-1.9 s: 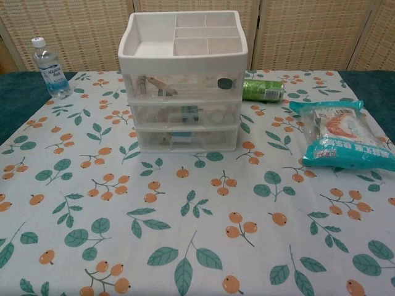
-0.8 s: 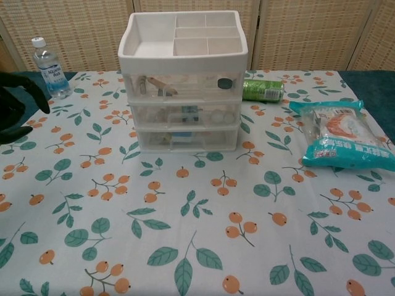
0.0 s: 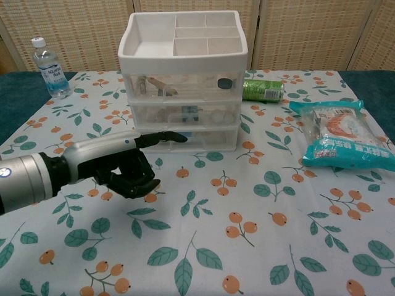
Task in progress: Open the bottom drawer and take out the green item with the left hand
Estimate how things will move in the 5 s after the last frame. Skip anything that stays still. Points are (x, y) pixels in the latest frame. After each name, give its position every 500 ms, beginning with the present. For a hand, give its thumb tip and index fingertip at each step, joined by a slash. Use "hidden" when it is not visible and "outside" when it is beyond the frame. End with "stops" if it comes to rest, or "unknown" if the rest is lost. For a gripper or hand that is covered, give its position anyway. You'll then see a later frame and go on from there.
left robot hand: (159, 181)/(186, 140) (187, 174)/(204, 137) (189, 159)/(199, 123) (193, 159)/(199, 123) (198, 158)/(203, 125) (199, 154)/(204, 125) (199, 155)/(204, 125) (197, 154)/(201, 122) (200, 154)/(202, 123) (201, 153)/(204, 124) (199, 153)/(206, 127)

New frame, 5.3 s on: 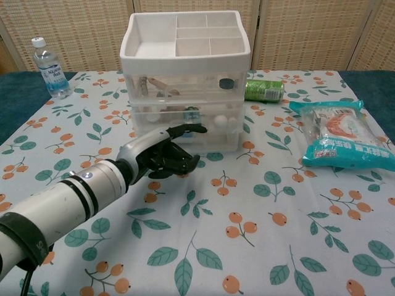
small green toy: (192, 117) (192, 120) (192, 124) (193, 129) (193, 132) (193, 132) (193, 132) (193, 132) (193, 133) (193, 138) (193, 144)
clear plastic drawer: (188, 114) (188, 117) (188, 121) (188, 125) (188, 127) (188, 127) (188, 127) (188, 127) (189, 128) (188, 132) (189, 137)
left robot hand: (198, 156)/(206, 131) (197, 161)/(206, 135) (196, 167)/(207, 141) (196, 173)/(208, 146) (197, 178)/(210, 151) (198, 177)/(214, 146) (192, 163)/(214, 127) (185, 153)/(205, 118) (189, 155)/(209, 129) (188, 158)/(209, 137) (187, 166)/(210, 146)

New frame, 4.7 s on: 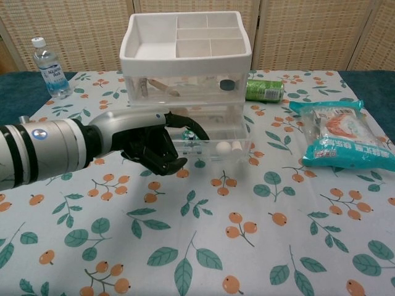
small green toy: (192, 141) (193, 146) (194, 149) stops
clear plastic drawer: (188, 134) (189, 138) (190, 141) stops
left robot hand: (186, 160)/(208, 141) (188, 170)/(212, 149) (188, 174)/(212, 153) (186, 176)/(211, 155) (183, 167)/(210, 130) (170, 137)/(197, 111) (154, 118)/(175, 103) (153, 149)/(184, 119) (158, 150)/(189, 126) (168, 154)/(203, 135) (169, 158)/(207, 141)

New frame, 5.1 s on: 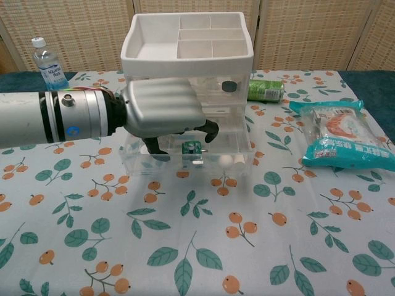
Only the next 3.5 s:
small green toy: (192, 151) (191, 152) (188, 153) (185, 149) (175, 132) (140, 126) (89, 142) (98, 146)
left robot hand: (169, 159)/(207, 142) (170, 161)/(204, 147) (173, 162)/(199, 151) (175, 158)/(196, 146) (166, 142)/(185, 126) (131, 136)/(149, 116) (81, 153)/(98, 133) (64, 163)/(95, 130)

